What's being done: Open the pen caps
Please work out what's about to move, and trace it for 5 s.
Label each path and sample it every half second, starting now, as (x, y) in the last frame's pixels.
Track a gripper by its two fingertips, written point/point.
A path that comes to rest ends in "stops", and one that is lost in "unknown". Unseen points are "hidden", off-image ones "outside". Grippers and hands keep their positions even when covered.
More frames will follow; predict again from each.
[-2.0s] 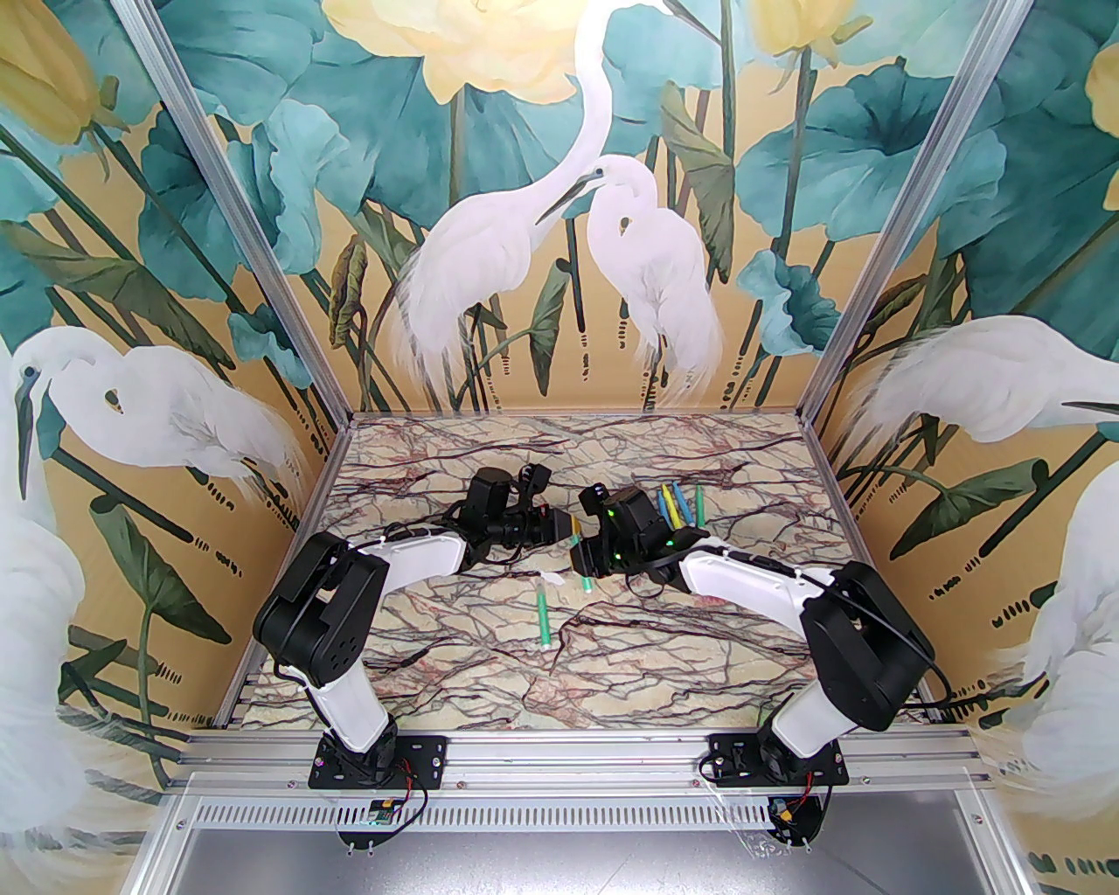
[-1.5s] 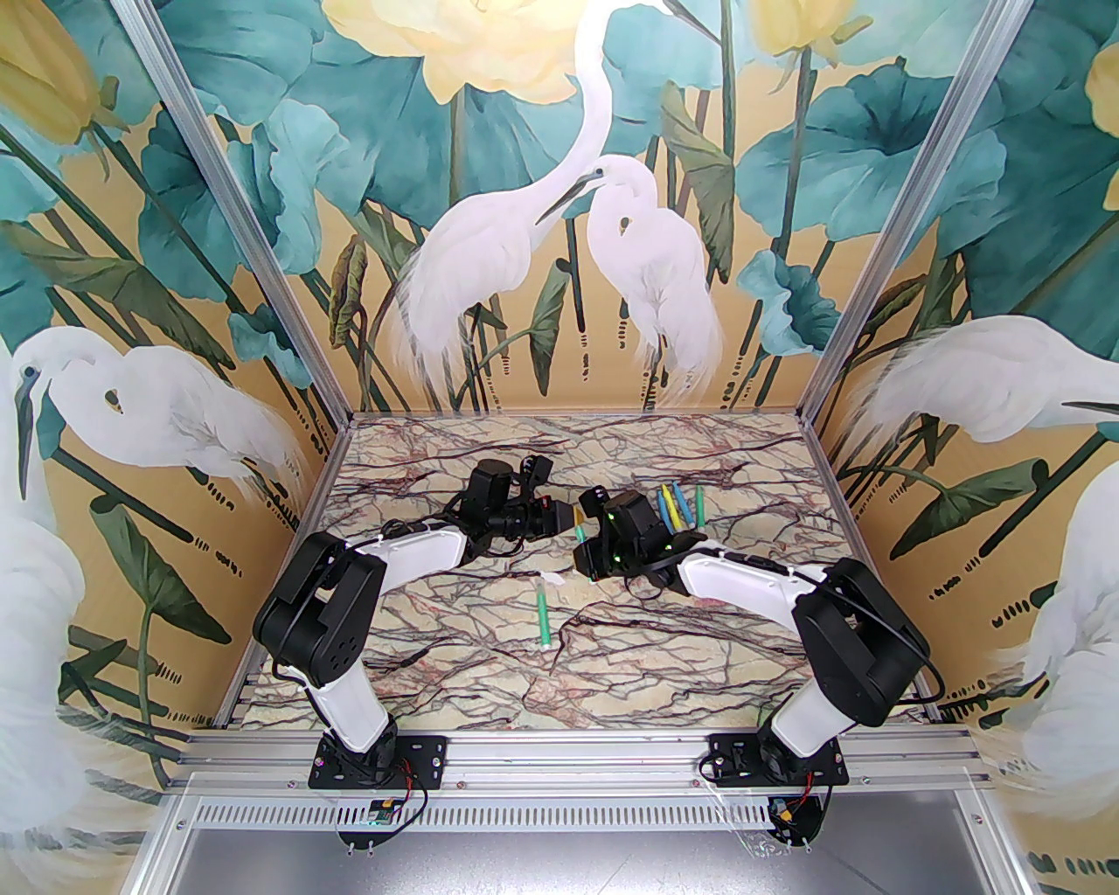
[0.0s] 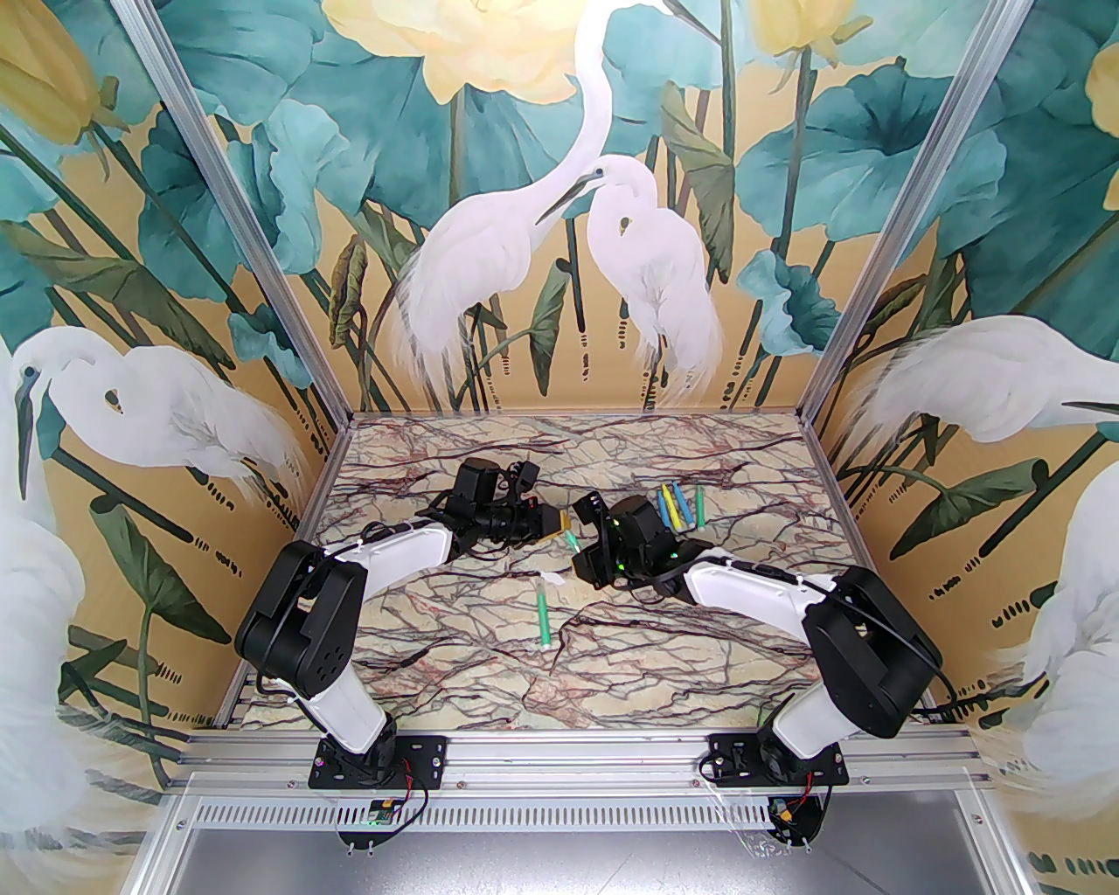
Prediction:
green pen: (582, 559) (582, 559) (584, 562) (594, 582) (601, 591) (621, 559) (616, 552) stops
clear pen cap: (566, 528) (563, 528) (549, 516) (518, 484) hidden hidden hidden hidden hidden hidden hidden
left gripper: (572, 524)/(570, 517) (568, 523)/(566, 517) (552, 511)/(551, 506) (521, 482)/(519, 477) (507, 474)/(505, 468) (504, 500)/(502, 495) (502, 514)/(500, 509) (500, 529)/(499, 523) (498, 533)/(497, 528) stops
right gripper: (581, 570)/(591, 566) (581, 570)/(591, 566) (585, 575)/(596, 570) (596, 594)/(607, 587) (603, 601)/(614, 594) (619, 570)/(629, 565) (613, 562)/(624, 557) (608, 554)/(618, 550) (607, 555)/(618, 551) (608, 558)/(619, 554) (573, 581)/(589, 577)

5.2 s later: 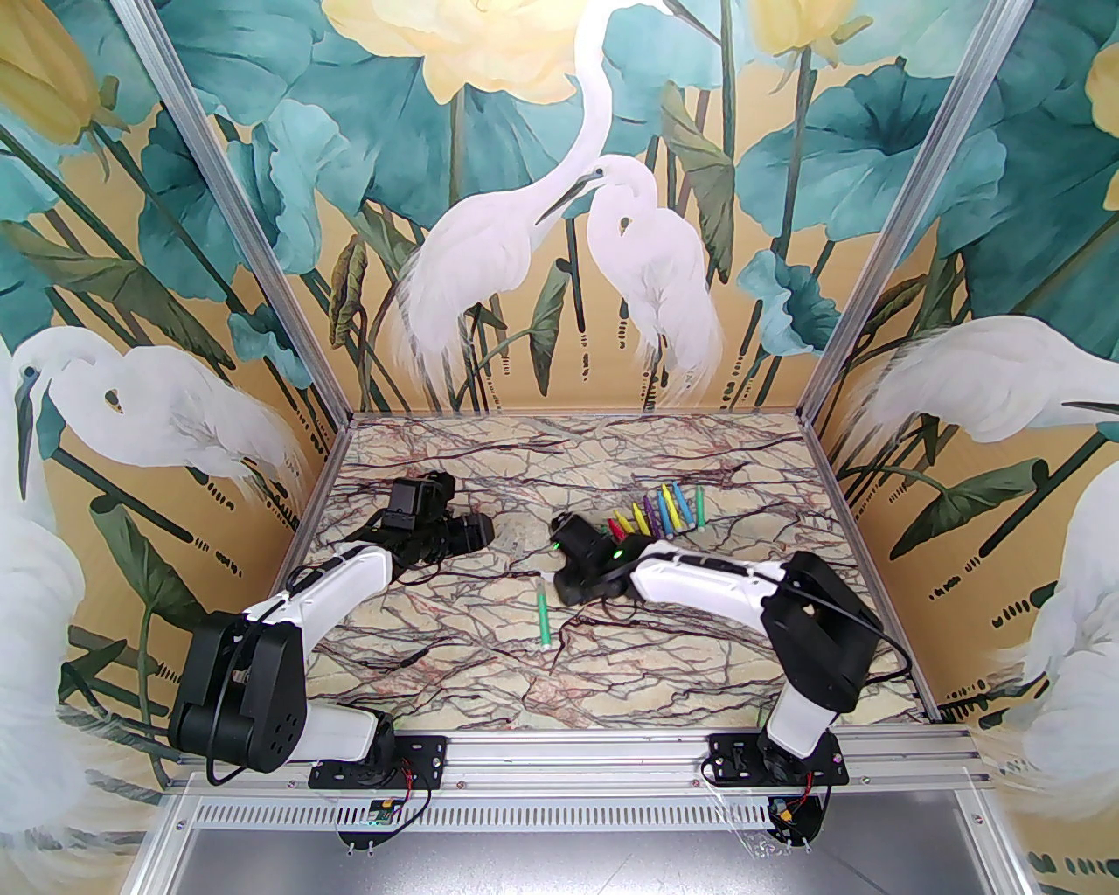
green pen: (544, 617) (544, 617) hidden hidden hidden (579, 587) (580, 579) (577, 576) (575, 573) stops
clear pen cap: (540, 586) hidden hidden hidden hidden (566, 560) (564, 550) (561, 545) (558, 540) stops
left gripper: (493, 538)/(490, 523) (481, 532)/(477, 516) (476, 531)/(472, 515) (478, 532)/(474, 517) (489, 529)/(486, 513) (517, 526)/(514, 512) (544, 531)/(541, 517) (554, 534)/(551, 520) (563, 537)/(561, 523) (565, 532)/(563, 521) (566, 527)/(564, 520)
right gripper: (559, 591)/(577, 586) (532, 626)/(553, 622) (534, 631)/(551, 628) (543, 629)/(553, 626) (562, 618)/(572, 615) (581, 601)/(591, 597) (580, 592)/(590, 588) (578, 590)/(589, 586) stops

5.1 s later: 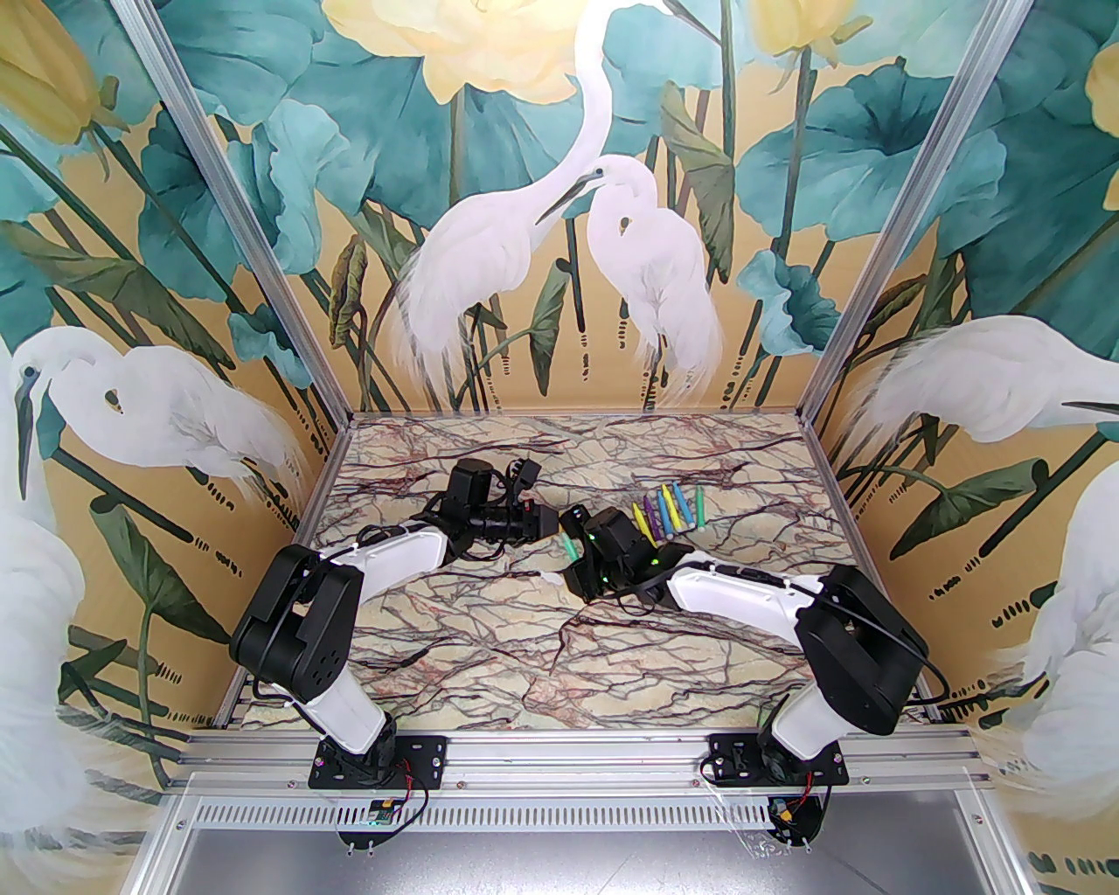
green pen: (577, 565) (593, 582) hidden hidden hidden hidden hidden hidden (601, 563) stops
clear pen cap: (561, 531) (554, 505) hidden hidden hidden hidden hidden hidden (528, 544) stops
left gripper: (566, 526)/(565, 519) (558, 501)/(556, 495) (550, 501)/(548, 496) (542, 517)/(541, 512) (535, 533)/(533, 528) (533, 543)/(531, 538) (533, 547)/(530, 538) (532, 541)/(529, 526) (523, 521)/(521, 505) (462, 533)/(460, 516) (448, 530)/(445, 511)
right gripper: (577, 580)/(587, 577) (596, 599)/(606, 593) (602, 599)/(612, 592) (599, 586)/(610, 581) (597, 572)/(607, 569) (596, 570)/(607, 566) (595, 571)/(608, 566) (598, 559)/(614, 550) (612, 526)/(622, 512) (701, 514)/(705, 496) (706, 523)/(709, 503)

